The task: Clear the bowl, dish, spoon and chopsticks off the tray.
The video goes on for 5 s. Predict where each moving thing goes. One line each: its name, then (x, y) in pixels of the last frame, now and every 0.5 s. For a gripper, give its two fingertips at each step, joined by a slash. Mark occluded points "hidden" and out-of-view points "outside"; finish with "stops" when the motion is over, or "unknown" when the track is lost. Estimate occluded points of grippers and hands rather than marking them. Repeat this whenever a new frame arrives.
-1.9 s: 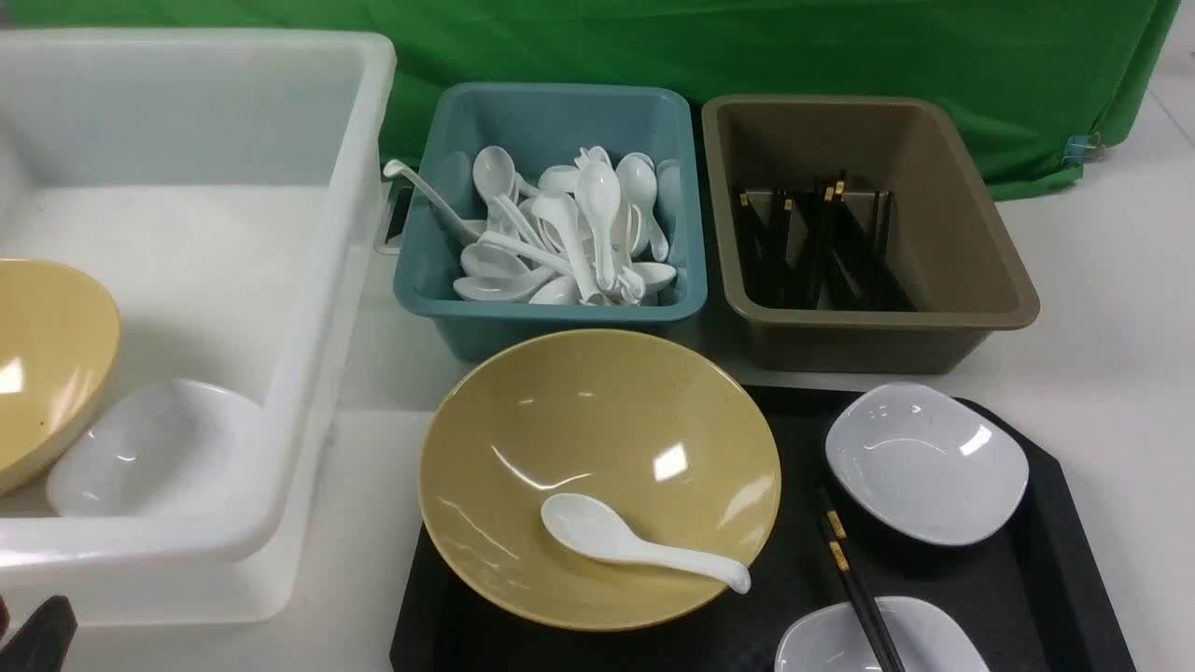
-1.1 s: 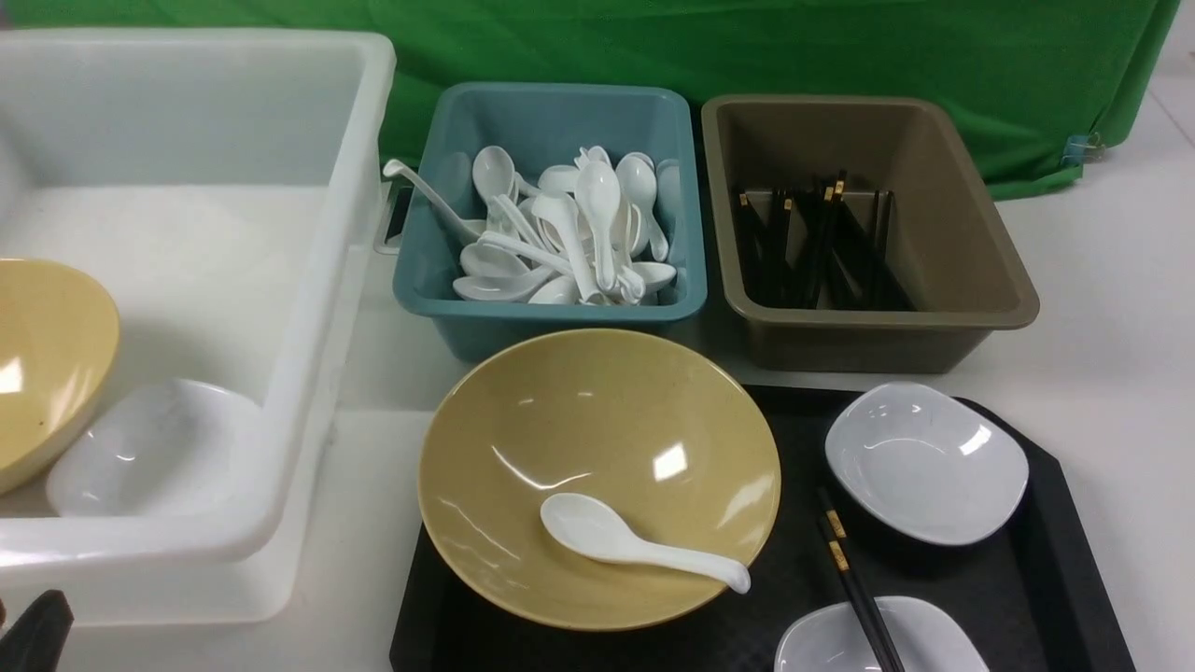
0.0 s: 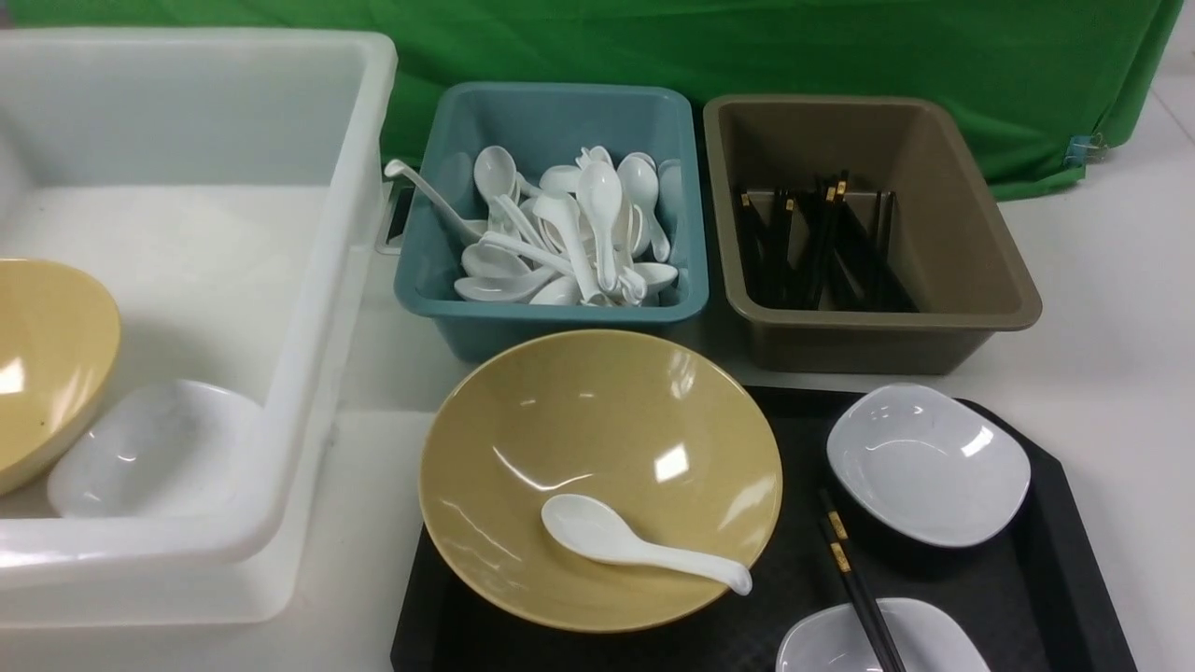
black chopsticks: (866, 605) (866, 605) (866, 605) (866, 605) (878, 589) (897, 414) (920, 134) (861, 134) (792, 250) stops
robot's left gripper: outside (149, 423)/(149, 423) (472, 646)/(472, 646) (604, 549)/(604, 549) (609, 550)/(609, 550) (690, 363)/(690, 363) (684, 80)/(684, 80) (673, 221)/(673, 221) (591, 457)/(592, 458) (669, 516)/(671, 520) (668, 511)/(679, 592)
robot's right gripper: outside (1147, 548)/(1150, 547) (887, 663)/(946, 626) outside/(917, 665) outside (940, 428)/(955, 424) (912, 40)/(926, 39) (840, 143)/(853, 143) (915, 204)/(922, 202) (1045, 337)/(1045, 337) (1163, 483)/(1163, 483)

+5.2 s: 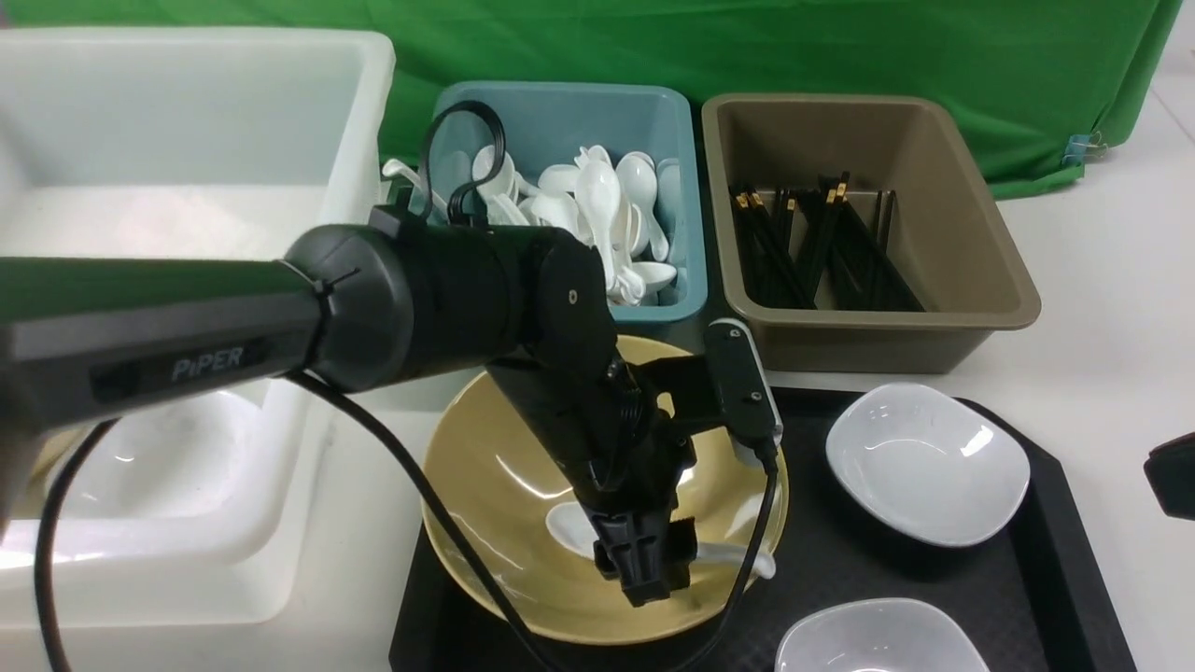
white soup spoon: (650, 543) (680, 403) (568, 173) hidden hidden hidden hidden hidden hidden (480, 243) (480, 243)
large yellow bowl: (605, 489) (605, 489) (605, 489) (605, 489) (605, 489) (613, 490) (652, 495) (635, 467) (422, 116) (63, 181) (4, 269)
robot's left gripper: (674, 512)/(684, 578) (698, 404)/(702, 410) (575, 62)/(587, 66) (511, 192)/(551, 203) (468, 354)/(485, 361) (464, 391)/(525, 419) (521, 435)/(530, 438) (507, 371)/(510, 372) (225, 92)/(229, 91) outside outside
robot's right gripper: (1163, 484)/(1163, 484) (1154, 424)/(1154, 424) (1022, 187)/(1025, 185) (945, 268)/(949, 265) (959, 369)/(962, 366) (959, 367)/(962, 364) (958, 353)/(961, 350) (956, 330)/(959, 327) (821, 79)/(824, 76) (252, 146)/(256, 140) (142, 137)/(149, 130)

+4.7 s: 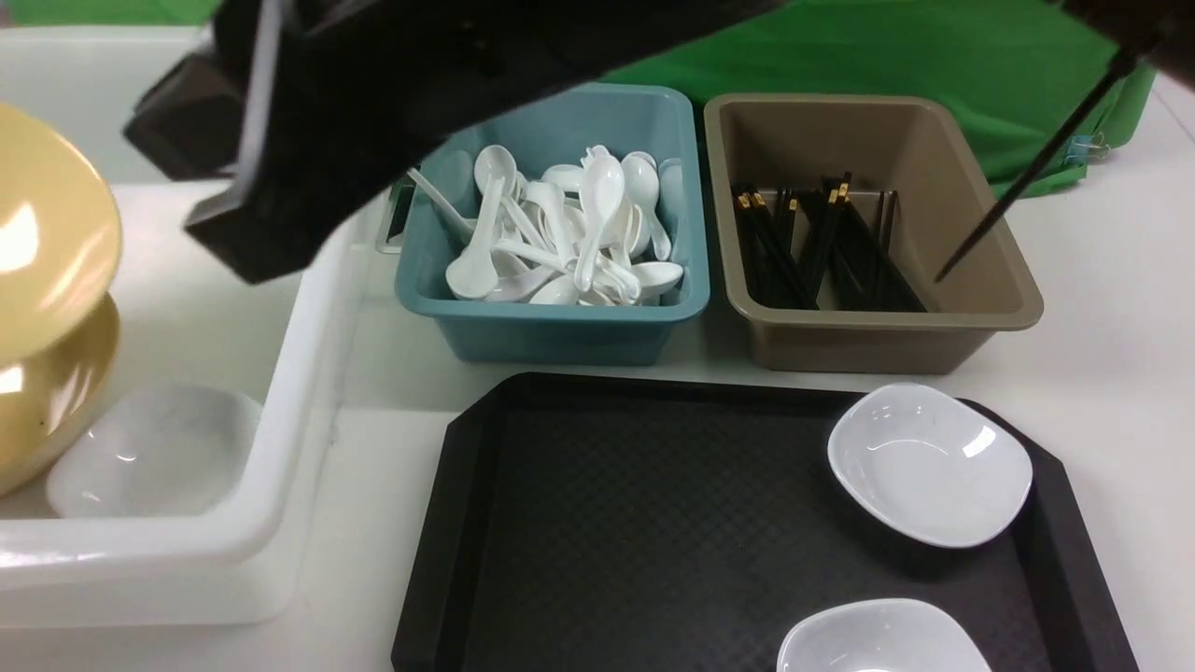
large yellow bowl: (4, 235) (4, 291) (4, 347) stops
small white dish: (928, 465) (928, 465) (928, 465) (907, 469) (887, 472) (866, 476) (485, 279) (239, 213) (196, 343) (165, 441) (162, 450)
robot's left gripper: outside outside outside (489, 345)/(490, 346) (542, 366)/(543, 366) (451, 326)/(452, 326) (74, 250)/(75, 250) outside outside outside (273, 373)/(275, 373)
robot's right gripper: (157, 142)/(162, 136) (204, 137)/(210, 130) (863, 84)/(870, 78) (867, 490)/(919, 447) (834, 530)/(866, 507) (833, 480)/(838, 476) (596, 247)/(601, 243) (91, 251)/(96, 246) (141, 406)/(146, 401) (216, 386)/(254, 347) (759, 231)/(780, 215)

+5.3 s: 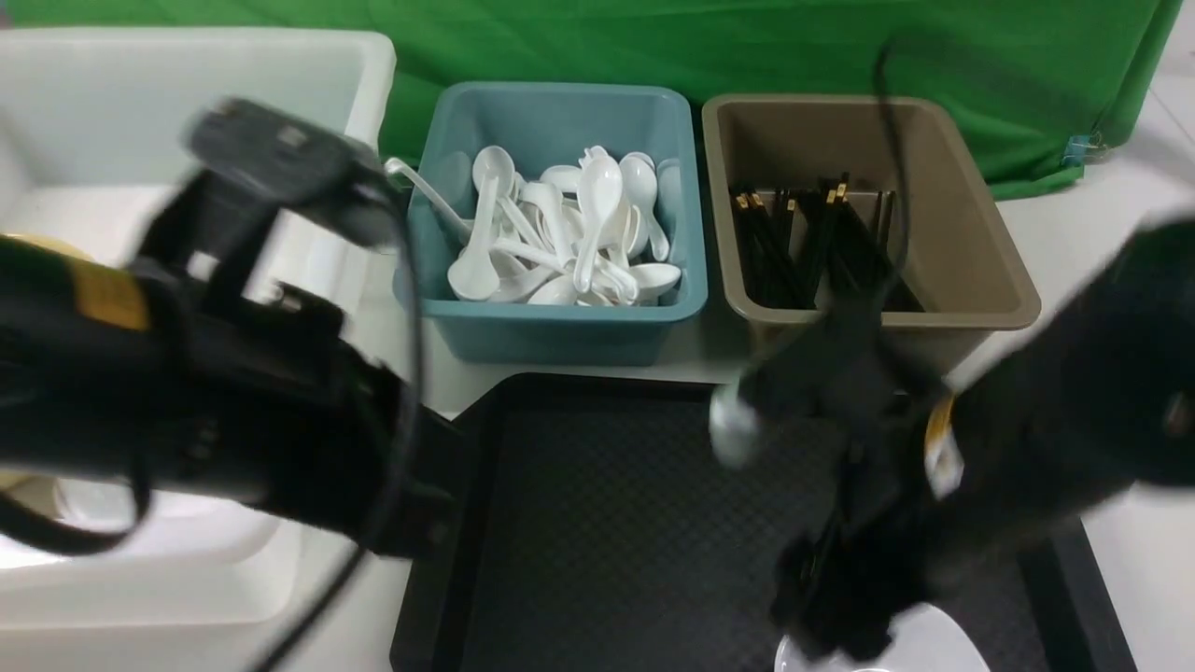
small white dish: (883, 665) (883, 665) (853, 627) (541, 254) (127, 286) (142, 429) (147, 427) (152, 424) (166, 437) (174, 450) (174, 450)
robot's left gripper: (454, 442)/(454, 443) (537, 596)/(538, 597) (483, 532)/(484, 533) (177, 324)/(178, 324) outside outside outside outside (81, 384)/(82, 384) (45, 317)/(46, 317) (57, 245)/(59, 246)
robot's right gripper: (790, 619)/(853, 559) outside outside (496, 270)/(501, 266) (109, 329)/(114, 325) (115, 465)/(164, 417) (177, 326)/(252, 263) (430, 28)/(432, 26) outside outside outside

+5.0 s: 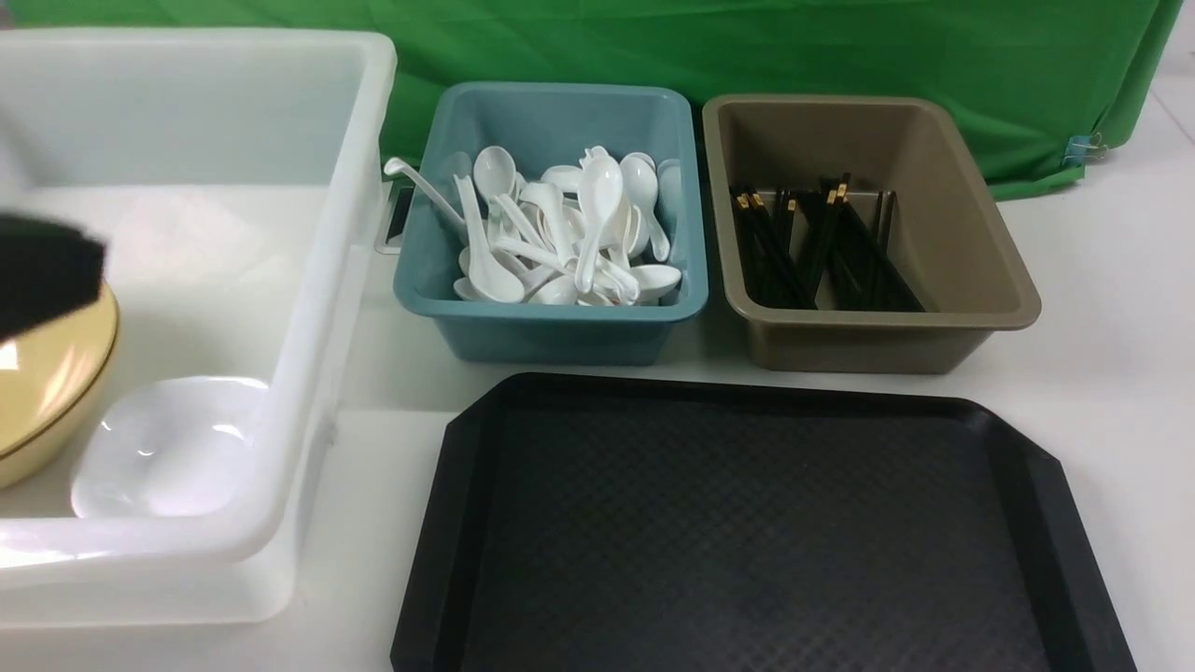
robot's left gripper: (57, 245)/(59, 246) outside (48, 528)/(50, 528) (41, 525)/(43, 526) outside outside stops

